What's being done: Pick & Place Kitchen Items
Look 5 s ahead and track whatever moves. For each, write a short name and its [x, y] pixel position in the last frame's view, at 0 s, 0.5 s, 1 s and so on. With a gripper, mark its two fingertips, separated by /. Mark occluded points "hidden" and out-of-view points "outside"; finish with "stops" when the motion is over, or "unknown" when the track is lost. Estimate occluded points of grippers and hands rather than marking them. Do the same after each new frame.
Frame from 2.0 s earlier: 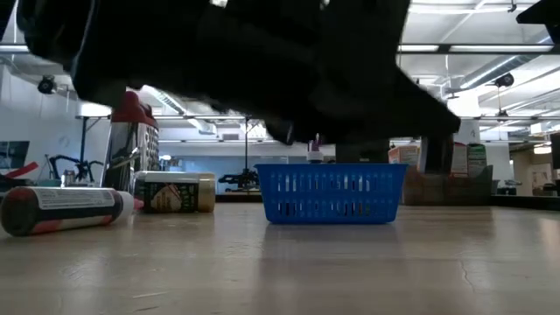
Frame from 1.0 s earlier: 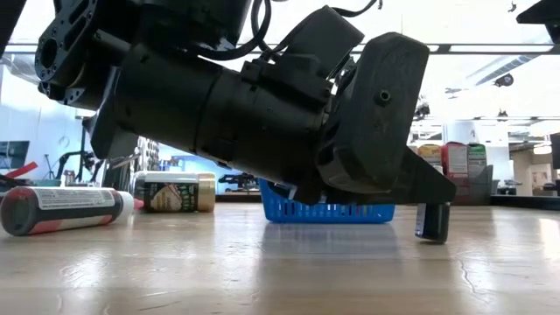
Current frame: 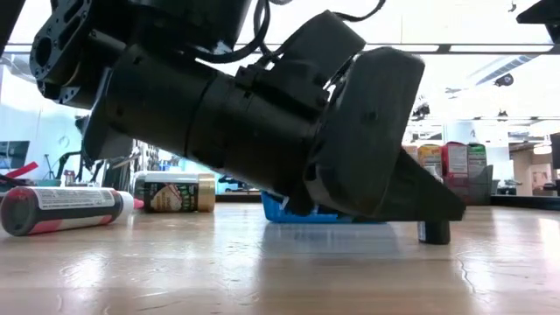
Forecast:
red food coloring squeeze bottle: [69, 210] [69, 210] [69, 210] [69, 210] [69, 210] [69, 210] [68, 210] [66, 210] [64, 210] [64, 209] [193, 124]
robot's left gripper: [406, 201]/[436, 202] [425, 129]/[461, 112] [333, 75]/[350, 49] [145, 98]/[164, 88] [90, 119]/[117, 119] [97, 134]/[119, 134] [85, 184]/[115, 181] [79, 215]/[112, 212] [78, 219]/[101, 217] [82, 218]/[103, 215] [214, 136]/[228, 118]

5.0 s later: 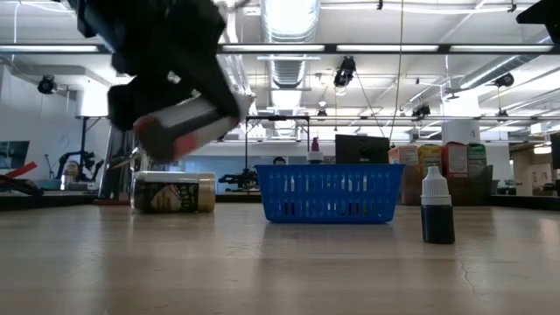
red food coloring squeeze bottle: [193, 124] [272, 105] [284, 123] [296, 142] [308, 160] stops
robot's left gripper: [214, 136]/[228, 118] [283, 94]/[294, 85] [300, 134]/[315, 133] [309, 145]/[325, 144] [306, 157]/[324, 159] [305, 102]/[323, 103] [239, 62]/[246, 50] [178, 104]/[183, 100] [176, 108]/[180, 103] stops

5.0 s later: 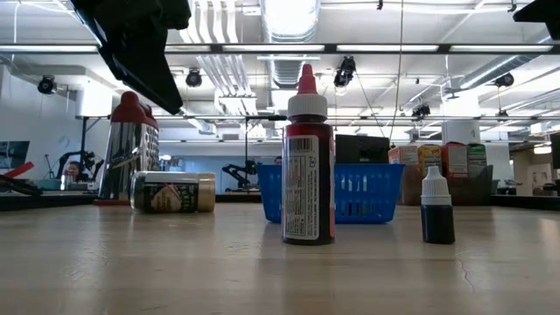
robot's right gripper: [514, 20]/[514, 20] [514, 13]/[514, 13] outside outside outside outside outside outside [478, 26]/[474, 29] [466, 88]/[436, 107] [450, 150]/[425, 156]

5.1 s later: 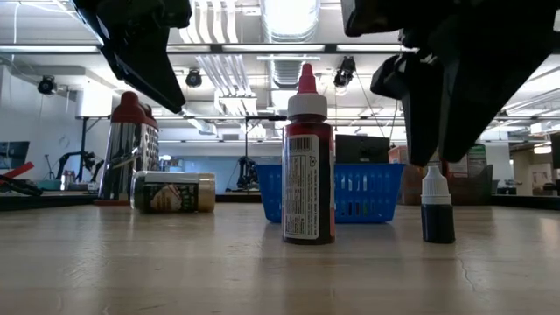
robot's right gripper: [447, 157]/[421, 162] [450, 192]/[428, 190] [436, 187]/[423, 187] [433, 187]/[424, 187] [430, 157]/[421, 158] [356, 82]/[353, 84] [306, 112]/[307, 113] [311, 138]/[312, 139] [317, 166]/[318, 166] [311, 176]/[312, 176] [310, 185]/[311, 184]

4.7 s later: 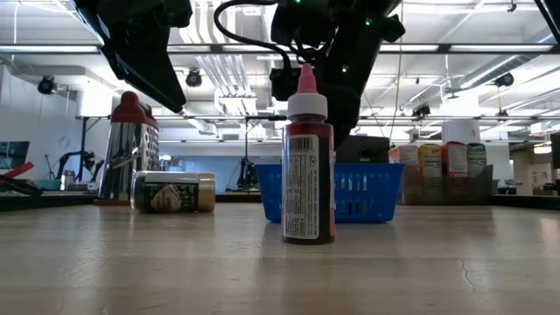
robot's right gripper: [305, 177]/[306, 176] [306, 183]/[307, 183] [302, 182]/[304, 181] [302, 181]/[304, 180] [319, 128]/[319, 129] [408, 15]/[408, 15] outside outside outside outside outside

